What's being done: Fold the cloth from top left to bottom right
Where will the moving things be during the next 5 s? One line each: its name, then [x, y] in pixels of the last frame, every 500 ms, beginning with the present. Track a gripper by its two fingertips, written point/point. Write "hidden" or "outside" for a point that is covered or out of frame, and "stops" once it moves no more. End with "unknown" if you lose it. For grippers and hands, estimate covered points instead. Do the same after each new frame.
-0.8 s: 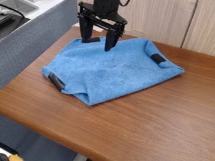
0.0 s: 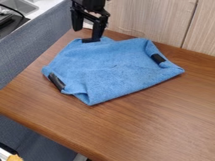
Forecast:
blue cloth with black tape: [108, 67] [108, 67] [108, 67] [108, 67] [108, 67] [108, 66] [106, 62] [113, 69] [114, 73] [114, 76] [114, 76]
black robot gripper: [78, 31]/[95, 41] [75, 26]/[89, 35] [76, 33]/[87, 41] [77, 38]/[86, 45] [78, 41]/[83, 45] [77, 39]/[81, 43] [80, 27]/[83, 30] [101, 45]/[104, 49] [108, 65]/[111, 70] [113, 80]/[117, 86] [112, 76]/[120, 91]

